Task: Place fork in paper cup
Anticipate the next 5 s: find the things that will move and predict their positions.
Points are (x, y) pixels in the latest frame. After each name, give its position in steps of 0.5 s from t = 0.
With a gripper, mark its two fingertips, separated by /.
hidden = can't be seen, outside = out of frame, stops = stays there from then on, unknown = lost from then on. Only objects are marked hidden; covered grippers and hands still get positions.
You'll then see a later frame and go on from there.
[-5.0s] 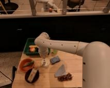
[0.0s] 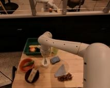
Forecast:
robot's right gripper: (45, 58)/(44, 58) (45, 58)/(44, 58) (45, 58)/(44, 58) (45, 59)/(44, 59) (45, 60)/(44, 60) (48, 60)/(42, 61) (51, 60)/(39, 61) stops

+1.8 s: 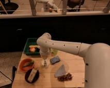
fork: (45, 63) (45, 63) (46, 64) (46, 61) hidden hidden hidden hidden hidden hidden hidden
white paper cup: (46, 63) (46, 63) (46, 63) (46, 62) (46, 61) (47, 62) stops
robot's right gripper: (45, 60)/(44, 60) (47, 60)/(44, 60) (50, 60)/(40, 61) (51, 60)/(39, 61) stops

